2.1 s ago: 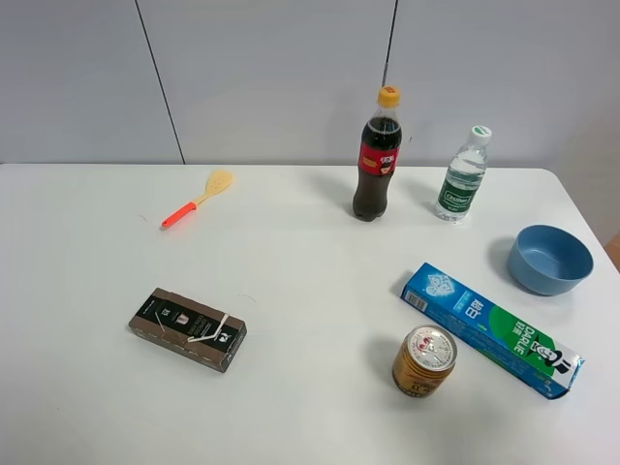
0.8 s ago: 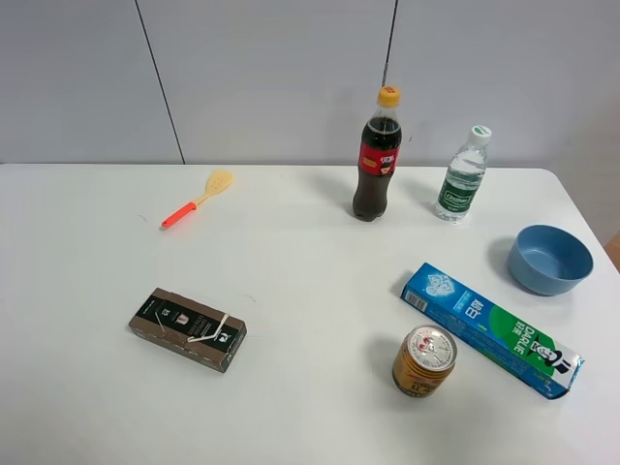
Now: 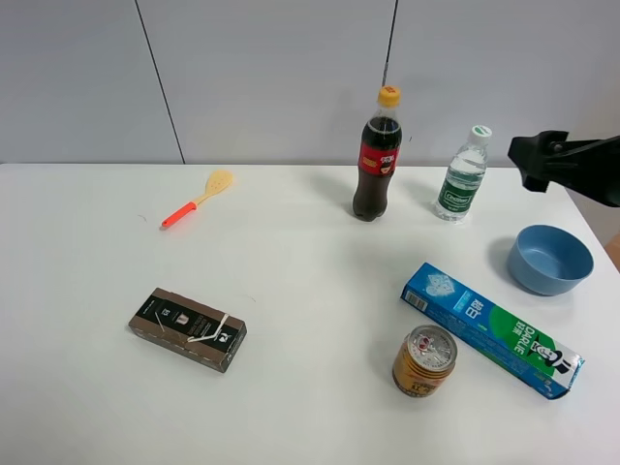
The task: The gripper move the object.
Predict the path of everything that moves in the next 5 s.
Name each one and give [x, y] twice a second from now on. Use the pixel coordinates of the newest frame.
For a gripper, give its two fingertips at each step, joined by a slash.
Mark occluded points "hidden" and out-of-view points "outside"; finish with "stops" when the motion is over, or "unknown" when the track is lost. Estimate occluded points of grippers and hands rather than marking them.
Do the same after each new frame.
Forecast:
clear water bottle with green label: [463, 176] [463, 176] [463, 176] [463, 176] [463, 176] [463, 176] [464, 176] [464, 176] [464, 175] [468, 174] [471, 134]
black robot gripper: [527, 180]/[512, 148] [519, 202]/[512, 167] [511, 223]/[511, 185] [481, 255]/[483, 223] [463, 233]/[468, 207] [452, 222]/[456, 197] [443, 213]/[446, 190] [435, 209]/[440, 185] [430, 209]/[441, 185] [433, 207]/[445, 183] [433, 170]/[444, 149]

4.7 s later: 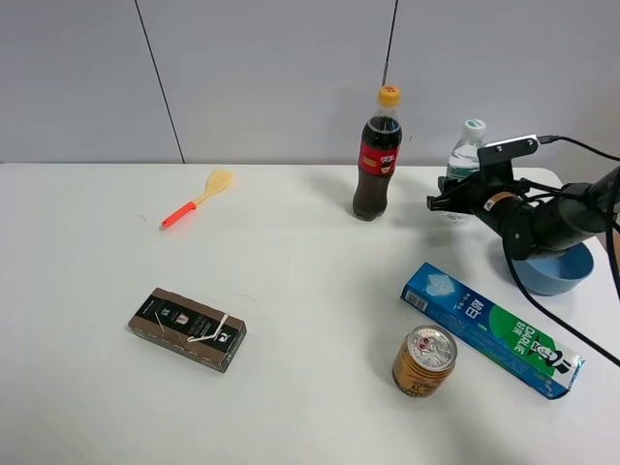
clear water bottle with green label: [463, 171] [478, 104] [413, 85] [297, 89] [211, 114] [181, 163] [181, 193] [192, 207] [192, 218] stops
black robot gripper: [429, 203]/[442, 182] [436, 144]/[446, 122] [376, 144]/[380, 116] [264, 149]/[270, 120] [182, 172]/[189, 143] [160, 221]/[163, 189] [166, 251]/[166, 219] [179, 261]/[175, 229] [181, 271]/[174, 239] [182, 273]/[174, 240] [182, 273]/[169, 246]

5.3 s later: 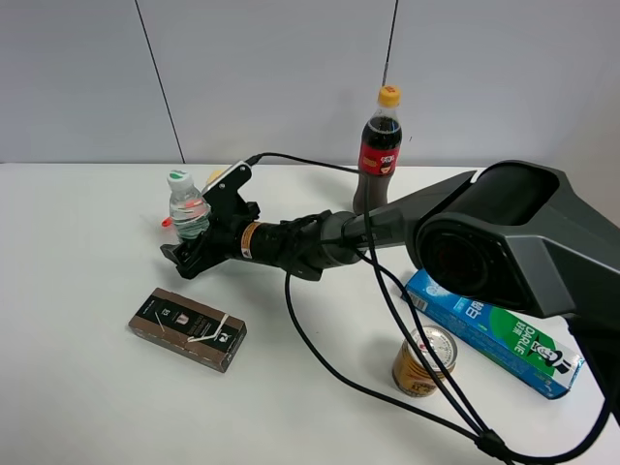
black robot gripper: [181, 272]/[165, 250] [173, 249]/[153, 225] [172, 197]/[150, 171] [187, 84]/[166, 55] [224, 36]/[201, 15] [341, 162]/[357, 152] [496, 103]/[581, 79] outside outside outside outside

